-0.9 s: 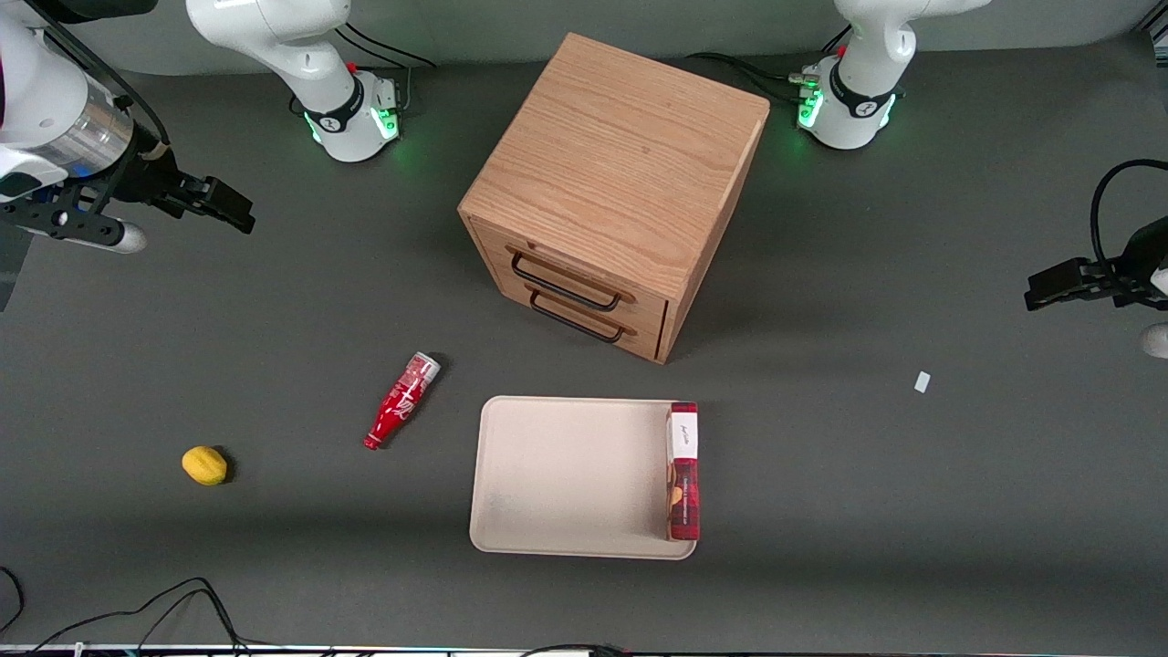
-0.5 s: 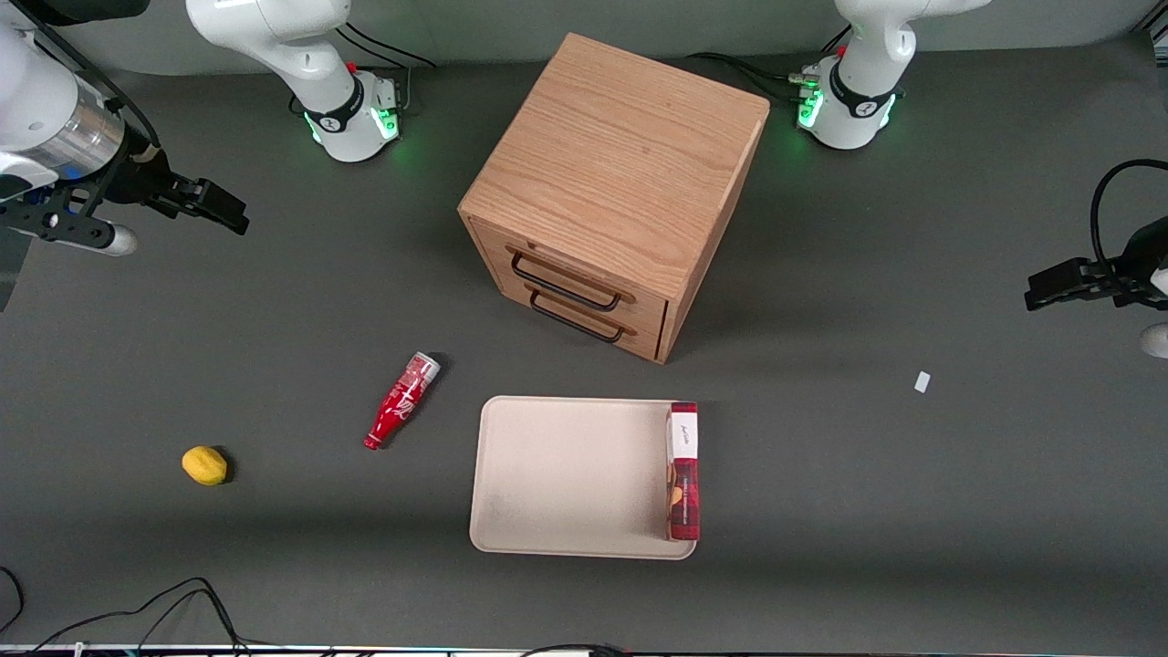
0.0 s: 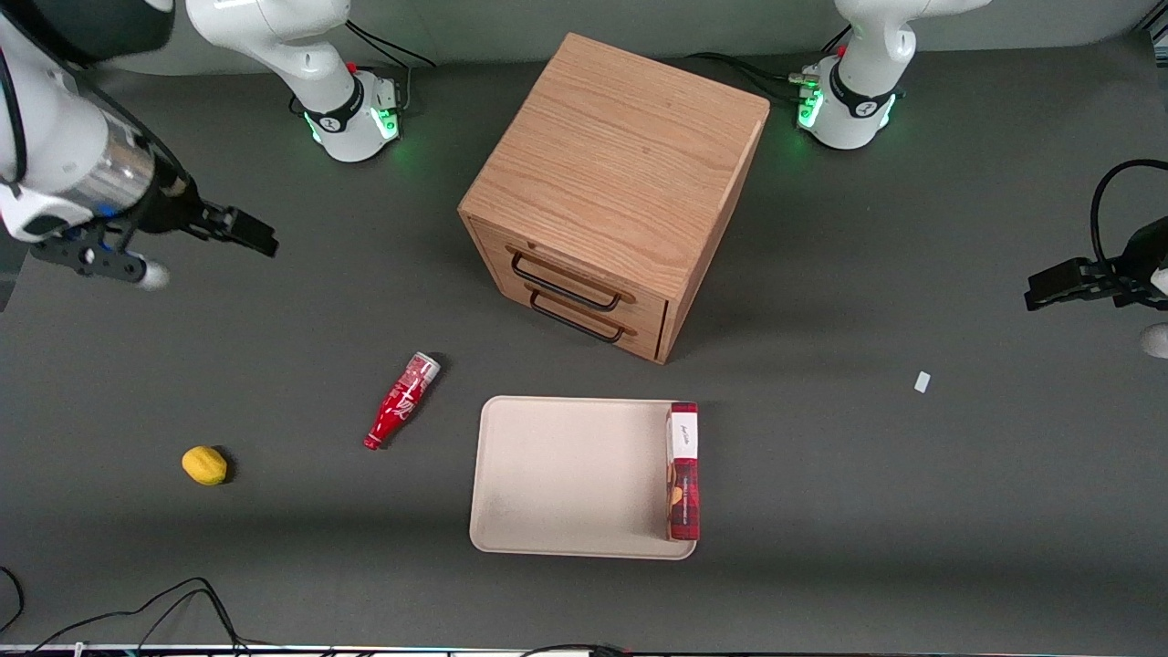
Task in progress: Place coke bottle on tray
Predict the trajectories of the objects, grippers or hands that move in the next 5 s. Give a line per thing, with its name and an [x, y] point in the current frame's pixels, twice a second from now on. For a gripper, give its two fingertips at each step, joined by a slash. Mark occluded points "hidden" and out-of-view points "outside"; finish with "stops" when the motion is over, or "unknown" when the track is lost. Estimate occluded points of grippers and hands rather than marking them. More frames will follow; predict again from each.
red coke bottle: [403, 400] [403, 400] [403, 400] [403, 400] [402, 400] [381, 398] [346, 387] [397, 415] [483, 449] [506, 465] [509, 467]
gripper: [211, 233]/[272, 248] [318, 322]/[365, 350] [374, 368]/[410, 397] [392, 382]/[424, 412] [407, 390]/[426, 406] [385, 388]/[408, 403] [335, 371]/[365, 384] [368, 381]/[403, 391] [486, 441]/[514, 447] [500, 452]/[527, 458] [497, 458]/[530, 465]

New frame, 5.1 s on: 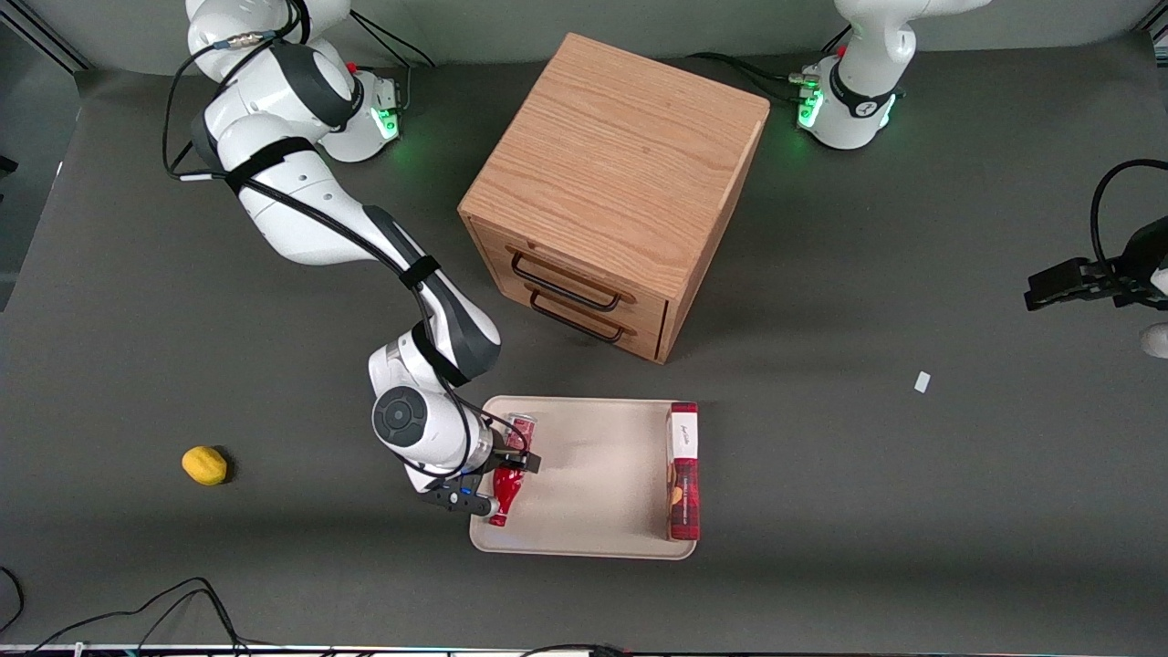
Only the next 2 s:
gripper: [493, 458]/[532, 466] [486, 458]/[530, 468] [457, 461]/[509, 471] [283, 358]/[347, 378] [172, 234]/[233, 256]

